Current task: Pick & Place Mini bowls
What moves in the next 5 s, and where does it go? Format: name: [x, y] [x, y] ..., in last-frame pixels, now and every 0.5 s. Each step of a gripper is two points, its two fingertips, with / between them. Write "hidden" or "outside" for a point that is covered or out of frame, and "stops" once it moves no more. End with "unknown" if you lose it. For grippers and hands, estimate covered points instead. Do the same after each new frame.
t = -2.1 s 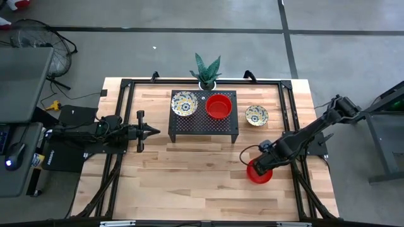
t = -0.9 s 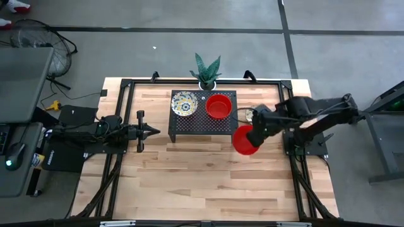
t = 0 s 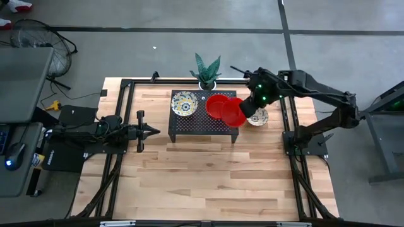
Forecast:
red bowl: [234, 112] [220, 102] [219, 102] [219, 102] [218, 103] stops
robot's right gripper: [244, 107]/[244, 107] [232, 100]/[232, 100] [230, 98]/[230, 98] [230, 100]/[230, 100] [232, 101]/[232, 101] [232, 102]/[232, 102] [231, 103]/[231, 103] [230, 102]/[232, 102] [231, 101]/[235, 100] [235, 102]/[238, 101] [243, 111]/[245, 107]

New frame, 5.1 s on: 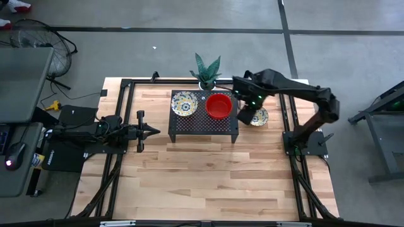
robot's right gripper: [249, 113]/[251, 110] [263, 121]/[265, 117] [255, 127]/[256, 124] [255, 128]/[255, 124] [255, 127]/[255, 123] [256, 129]/[258, 126] [262, 121]/[266, 121] [265, 114]/[271, 114] [264, 116]/[272, 116] [264, 115]/[271, 116] [262, 121]/[268, 123]

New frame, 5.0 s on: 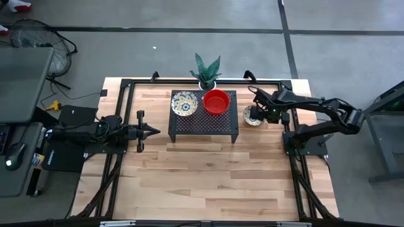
yellow patterned bowl: [254, 115] [255, 116] [253, 120] [259, 121] [264, 118] [258, 107] [246, 105] [244, 107] [242, 107] [236, 101] [233, 98]
robot's left gripper: [160, 132]/[160, 132] [160, 132]/[160, 132] [160, 132]/[160, 132] [160, 132]/[160, 132] [160, 132]/[160, 132] [160, 132]/[160, 132] [160, 132]/[160, 132] [160, 133]/[160, 133] [155, 124]/[155, 124] [156, 120]/[156, 120] [167, 111]/[168, 116]
robot's right gripper: [262, 121]/[268, 123] [263, 122]/[265, 122] [265, 123]/[265, 123] [271, 126]/[271, 126] [276, 120]/[276, 120] [270, 106]/[270, 106] [258, 103]/[258, 103] [257, 106]/[257, 106] [254, 106]/[254, 106] [250, 99]/[250, 99] [245, 96]/[245, 96]

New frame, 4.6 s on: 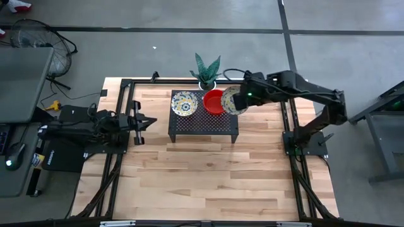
yellow patterned bowl: [235, 100] [232, 97] [233, 97] [231, 89] [230, 84] [228, 81] [229, 82] [229, 83] [225, 85] [222, 86] [222, 88]
robot's left gripper: [156, 119]/[156, 119] [168, 110]/[169, 116] [180, 102]/[181, 108] [206, 94]/[208, 101] [207, 82]/[211, 87] [214, 86]/[218, 90] [215, 85]/[219, 90] [213, 83]/[218, 89] [214, 82]/[219, 88] [214, 81]/[215, 82] [214, 83]/[215, 83]
robot's right gripper: [248, 99]/[248, 99] [246, 95]/[246, 95] [245, 93]/[245, 93] [245, 86]/[245, 86] [243, 80]/[243, 80] [242, 76]/[242, 76] [242, 78]/[242, 78] [244, 78]/[244, 78] [239, 80]/[239, 80] [236, 83]/[236, 83] [233, 87]/[235, 85]

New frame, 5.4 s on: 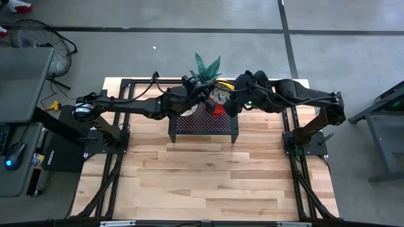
yellow patterned bowl: [222, 91] [218, 91] [205, 90] [183, 92] [179, 93] [178, 94] [177, 95] [179, 96] [180, 97] [182, 99] [183, 101]
robot's left gripper: [216, 84]/[216, 85] [211, 81]/[211, 81] [198, 79]/[198, 79] [175, 79]/[176, 80] [170, 82]/[170, 82] [175, 91]/[176, 91] [171, 91]/[171, 91] [174, 92]/[174, 92] [174, 90]/[174, 90] [177, 94]/[177, 94] [177, 94]/[177, 94]
robot's right gripper: [232, 89]/[238, 83] [242, 85]/[250, 78] [264, 79]/[270, 74] [264, 86]/[269, 81] [258, 98]/[263, 93] [258, 107]/[262, 103] stops

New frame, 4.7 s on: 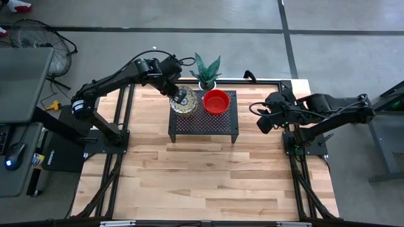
robot's left gripper: [177, 94]/[177, 94] [177, 94]/[177, 94] [177, 94]/[179, 96] [178, 94]/[180, 96] [177, 94]/[180, 96] [176, 87]/[178, 88] [175, 83]/[177, 86] [187, 81]/[187, 84] [187, 84]/[187, 87] [183, 88]/[184, 92] [183, 87]/[184, 90]
robot's right gripper: [258, 110]/[262, 105] [258, 110]/[262, 105] [258, 110]/[262, 105] [258, 112]/[261, 107] [258, 113]/[261, 108] [258, 113]/[261, 108] [258, 113]/[262, 108] [264, 114]/[268, 109] [267, 112]/[272, 108] stops

